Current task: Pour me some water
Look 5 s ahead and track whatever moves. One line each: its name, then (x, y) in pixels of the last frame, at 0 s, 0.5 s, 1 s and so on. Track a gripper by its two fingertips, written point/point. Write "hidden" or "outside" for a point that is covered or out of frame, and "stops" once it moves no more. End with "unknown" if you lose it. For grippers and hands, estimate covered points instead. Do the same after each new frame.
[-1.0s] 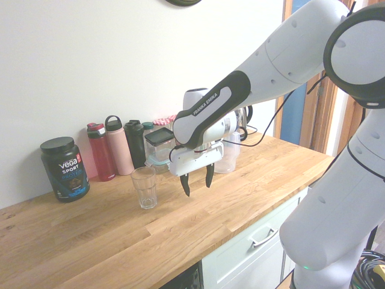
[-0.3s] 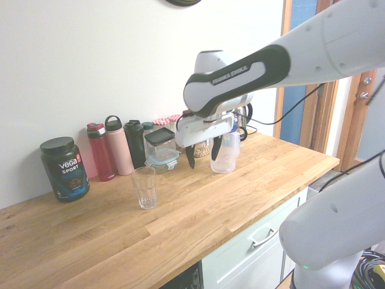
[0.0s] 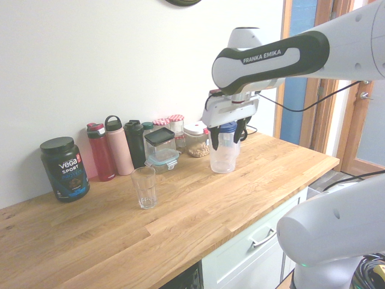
clear plastic pitcher with blue lid: (224, 146) (224, 146) (224, 146) (224, 146) (223, 146) (221, 146) (224, 145) (228, 142) (209, 143) (190, 150) (182, 157)
white gripper with black fingers: (216, 151)/(236, 143) (231, 142)/(249, 136) (226, 145)/(243, 140) (225, 147)/(242, 141) (226, 148)/(240, 142) (228, 149)/(233, 146) (234, 149)/(236, 147) (241, 137)/(245, 140) (222, 137)/(230, 144) (199, 137)/(203, 136) (186, 144)/(191, 141)

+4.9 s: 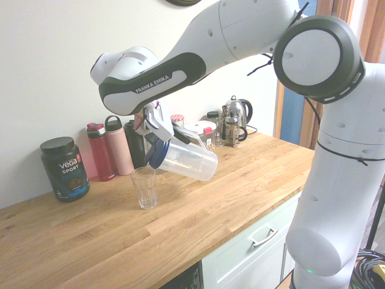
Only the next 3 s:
clear plastic pitcher with blue lid: (183, 157) (178, 153) (185, 138) (201, 138) (217, 140) (221, 148) (225, 151)
white gripper with black fingers: (187, 144)/(191, 141) (182, 140)/(187, 138) (192, 124)/(197, 121) (208, 128)/(212, 125) (225, 135)/(229, 133) (226, 146)/(230, 144) (231, 153)/(235, 151)

